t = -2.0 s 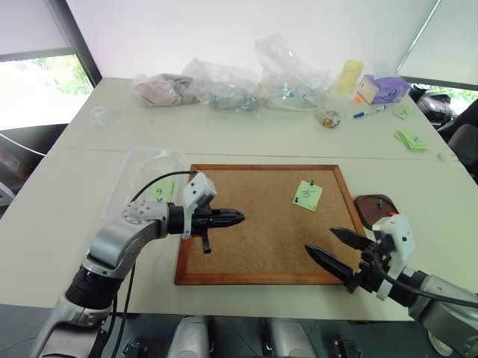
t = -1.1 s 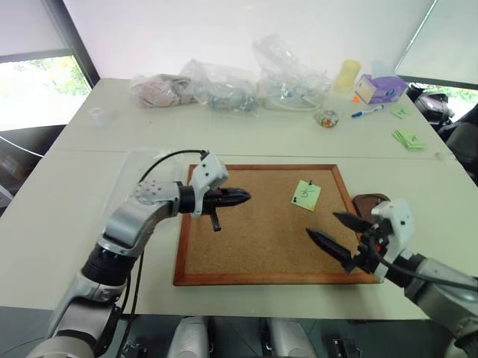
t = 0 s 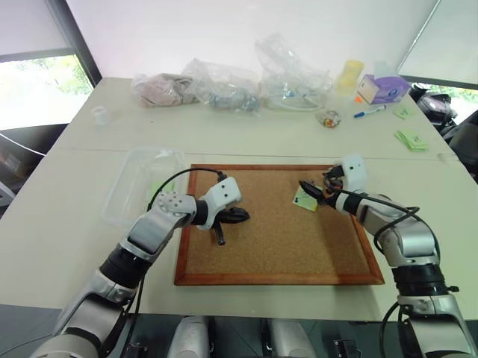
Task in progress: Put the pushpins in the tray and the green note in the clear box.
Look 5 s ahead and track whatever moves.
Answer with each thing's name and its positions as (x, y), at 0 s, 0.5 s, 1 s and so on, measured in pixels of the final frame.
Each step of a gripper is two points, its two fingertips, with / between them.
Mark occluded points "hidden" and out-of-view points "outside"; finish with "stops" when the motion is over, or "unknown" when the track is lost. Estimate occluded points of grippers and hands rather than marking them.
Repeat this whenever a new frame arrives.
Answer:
blue pushpin: (311, 183) (311, 183) (311, 183) (311, 183) (311, 183) (322, 183) (347, 184) (373, 185) (378, 202) stops
right gripper: (300, 181)/(323, 174) (308, 182)/(311, 181) (322, 166)/(325, 164) (317, 173)/(321, 171) (311, 179)/(315, 177) (319, 182)/(323, 180) (345, 183)/(348, 181) (371, 184)/(374, 183) (369, 201)/(380, 199) (360, 201)/(384, 198) (350, 199)/(377, 196)

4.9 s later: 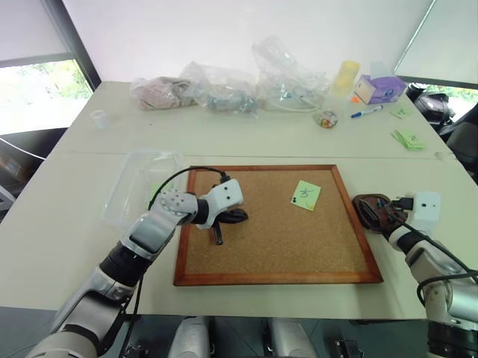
yellow pushpin: (311, 206) hidden (313, 206) (312, 206) (320, 197) (355, 197) (378, 204) (381, 208) (384, 213) stops
right gripper: (359, 199)/(386, 197) (315, 200)/(343, 194) (300, 204)/(325, 196) (307, 204)/(315, 202) (317, 195)/(320, 194) (353, 196)/(356, 194) (364, 199)/(370, 197) (334, 196)/(350, 191) (305, 192)/(329, 184) (284, 197)/(310, 189) (289, 198)/(297, 195)

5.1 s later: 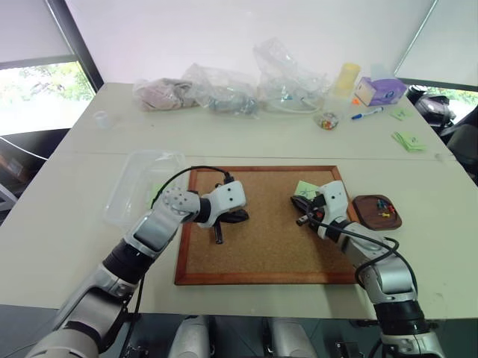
green paper note: (306, 195) (310, 192) (326, 173) (325, 166) (313, 171) (308, 173) (287, 179) (290, 179) (289, 178) (288, 177) (275, 163)
black pushpin: (294, 200) (301, 195) (311, 177) (308, 173) (294, 177) (294, 177) (363, 177) (380, 198) (382, 208) stops
left gripper: (249, 218)/(248, 216) (250, 218)/(249, 216) (271, 185)/(267, 184) (297, 145)/(291, 145) (329, 159)/(317, 160) (318, 169)/(315, 169) (298, 169)/(296, 169) (303, 165)/(300, 166) (302, 164)/(300, 164) (302, 163)/(299, 164) (289, 149)/(286, 150)
right gripper: (291, 198)/(294, 196) (299, 193)/(302, 192) (309, 175)/(311, 173) (305, 172)/(308, 169) (291, 176)/(294, 173) (291, 176)/(294, 173) (360, 177)/(363, 175) (378, 198)/(381, 196) (369, 201)/(385, 199) (363, 198)/(391, 197) (363, 187)/(393, 187)

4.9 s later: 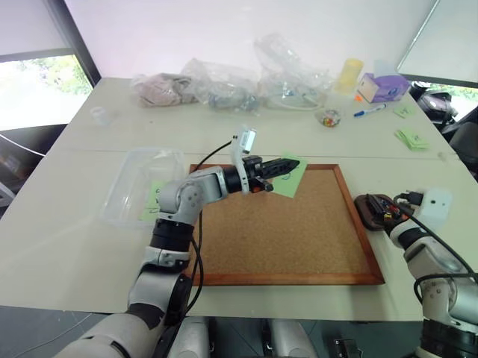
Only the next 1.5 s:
green paper note: (286, 175) (232, 113) (195, 150) (159, 187)
left gripper: (300, 162)/(297, 163) (243, 97)/(240, 98) (207, 128)/(197, 124) (172, 159)/(154, 150)
right gripper: (367, 195)/(397, 195) (344, 159)/(379, 152) (309, 175)/(340, 164) (274, 191)/(301, 176)

